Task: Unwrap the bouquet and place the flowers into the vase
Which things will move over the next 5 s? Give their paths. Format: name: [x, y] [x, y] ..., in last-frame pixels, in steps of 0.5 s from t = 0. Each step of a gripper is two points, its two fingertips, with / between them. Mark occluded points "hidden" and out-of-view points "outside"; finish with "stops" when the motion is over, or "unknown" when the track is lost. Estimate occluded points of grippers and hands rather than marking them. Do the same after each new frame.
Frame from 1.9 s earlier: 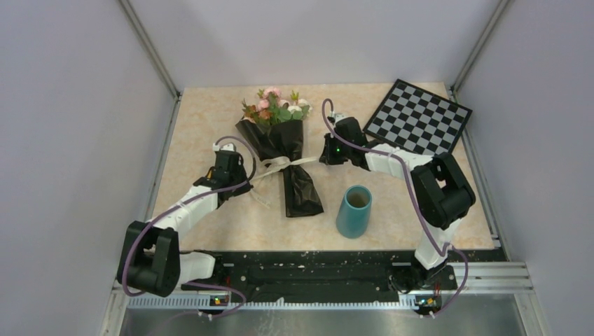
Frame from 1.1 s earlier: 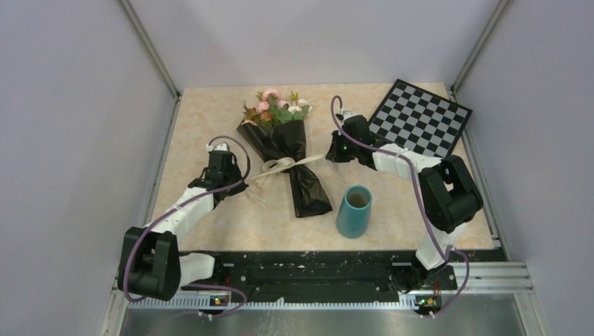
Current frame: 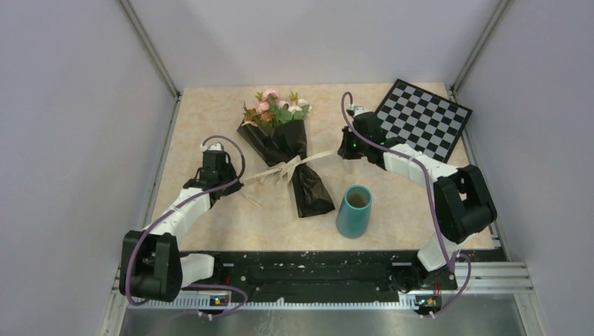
flower bouquet in black wrap: [286, 149] [287, 149] [288, 149] [288, 149] [288, 149] [289, 149] [291, 148] [294, 147] [297, 147] stops
cream ribbon: [284, 168] [288, 167] [291, 167] [293, 166] [295, 165] [297, 164] [300, 163] [304, 162] [306, 161] stops
robot's left gripper: [240, 185]/[240, 185] [236, 185]/[236, 185] [232, 185]/[232, 185] [229, 185]/[229, 185] [225, 185]/[225, 185] [223, 186]/[223, 186] [220, 186]/[220, 186] [214, 186]/[214, 186] [210, 187]/[210, 187] [207, 187]/[207, 187] [205, 186]/[205, 186]
robot's right gripper: [340, 152]/[340, 152] [349, 147]/[349, 147] [357, 148]/[357, 148] [362, 146]/[362, 146] [369, 143]/[369, 143] [375, 142]/[375, 142] [383, 140]/[383, 140] [387, 137]/[387, 137] [393, 133]/[393, 133] [397, 128]/[397, 128] [404, 118]/[404, 118]

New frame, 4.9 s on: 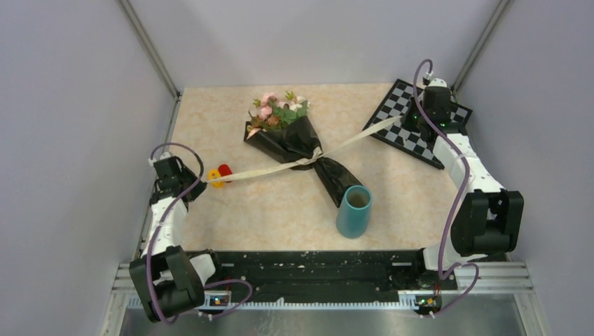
cream ribbon: [308, 158] [311, 156] [313, 154] [316, 154] [318, 152] [319, 150] [321, 148] [323, 147] [325, 147] [326, 147] [321, 153]
robot's left gripper: [205, 186]/[205, 186] [202, 183]/[202, 183] [200, 179]/[200, 179] [199, 179]/[199, 179] [198, 179]/[198, 179] [199, 175]/[199, 175] [202, 172]/[202, 172] [203, 171]/[203, 171] [200, 171]/[200, 171] [191, 171]/[191, 171] [175, 178]/[175, 178]
robot's right gripper: [403, 119]/[403, 119] [412, 112]/[412, 112] [422, 108]/[422, 108] [432, 107]/[432, 107] [437, 107]/[437, 107] [439, 92]/[439, 92] [440, 78]/[440, 78] [440, 68]/[440, 68] [443, 65]/[443, 65] [448, 62]/[448, 62] [436, 87]/[436, 87]

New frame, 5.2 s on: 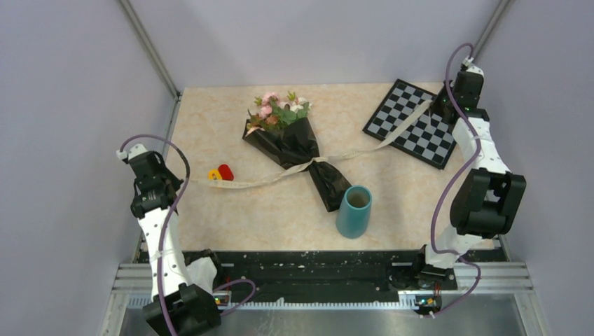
robot's left gripper: [171, 182]/[172, 182] [161, 187]/[185, 169] [203, 167]/[223, 152] [256, 165]/[271, 152] [267, 163]/[281, 151] [255, 153]/[273, 143] [237, 154]/[258, 145] [233, 157]/[255, 148] [234, 161]/[255, 152] [235, 164]/[256, 155] [241, 162]/[261, 154]
robot's right gripper: [432, 104]/[432, 104] [423, 101]/[447, 112] [372, 120]/[392, 123] [323, 161]/[338, 159] [316, 172]/[325, 170] [311, 173]/[325, 169] [312, 168]/[321, 165] [315, 171]/[318, 170] [315, 166]/[317, 166] [313, 157]/[313, 157] [306, 152]/[306, 152]

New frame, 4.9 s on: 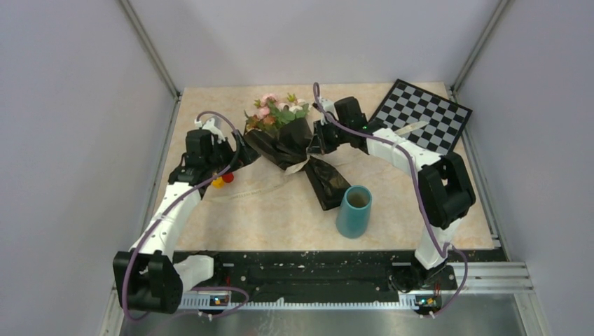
flower bouquet in black wrap: [294, 149] [292, 151] [290, 153] [288, 154] [285, 156] [285, 157] stops
cream ribbon: [312, 163] [310, 165] [308, 167] [304, 168] [301, 170] [299, 171] stops
robot's left gripper: [239, 163]/[260, 154] [256, 167]/[272, 156] [264, 166]/[278, 154] [273, 165]/[278, 160] [276, 162]/[276, 162] [276, 162]/[276, 162] [272, 163]/[272, 163] [269, 165]/[269, 165] [270, 167]/[270, 167] [254, 164]/[266, 156] [253, 175]/[268, 168]
robot's right gripper: [307, 152]/[307, 152] [299, 159]/[299, 159] [293, 163]/[293, 163] [288, 164]/[288, 164] [278, 169]/[278, 169] [271, 172]/[271, 172] [280, 175]/[280, 175] [290, 179]/[290, 179] [295, 181]/[295, 181] [291, 184]/[299, 178] [275, 174]/[282, 168]

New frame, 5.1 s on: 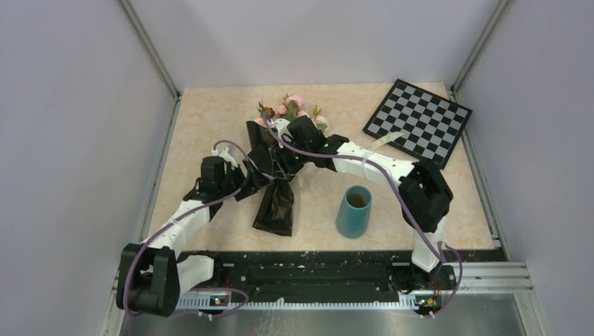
flower bouquet in black wrap: [283, 161] [283, 161] [284, 161] [284, 161] [285, 161] [285, 162] [285, 162] [285, 162] [286, 162] [290, 164] [297, 168]
robot's left gripper: [258, 189]/[272, 182] [266, 190]/[274, 186] [270, 190]/[273, 189] stops
robot's right gripper: [273, 175]/[279, 170] [273, 178]/[276, 175] [274, 176]/[276, 175] [276, 175]/[276, 175] [283, 174]/[283, 174] [280, 173]/[280, 173] [277, 178]/[279, 176] [276, 181]/[280, 176] [280, 180]/[281, 179] [285, 179]/[285, 179] [288, 180]/[288, 180]

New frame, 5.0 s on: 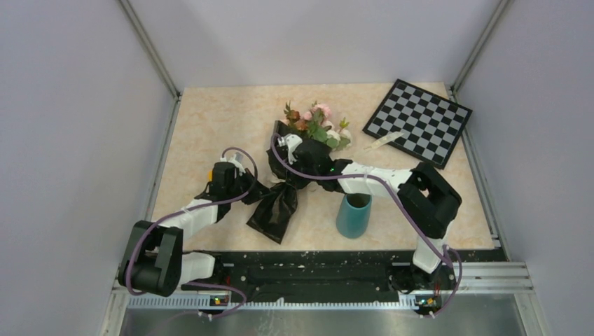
robot's left gripper: [271, 192]/[271, 192] [271, 192]/[271, 192] [270, 194]/[270, 194] [266, 196]/[272, 192] [261, 192]/[272, 187] [262, 191]/[271, 187] [262, 184]/[273, 180] [282, 180]/[291, 176] [291, 182]/[298, 178] stops
robot's right gripper: [288, 180]/[288, 180] [290, 178]/[290, 178] [294, 172]/[294, 172] [292, 174]/[297, 171] [294, 178]/[299, 175] [295, 181]/[298, 179] stops

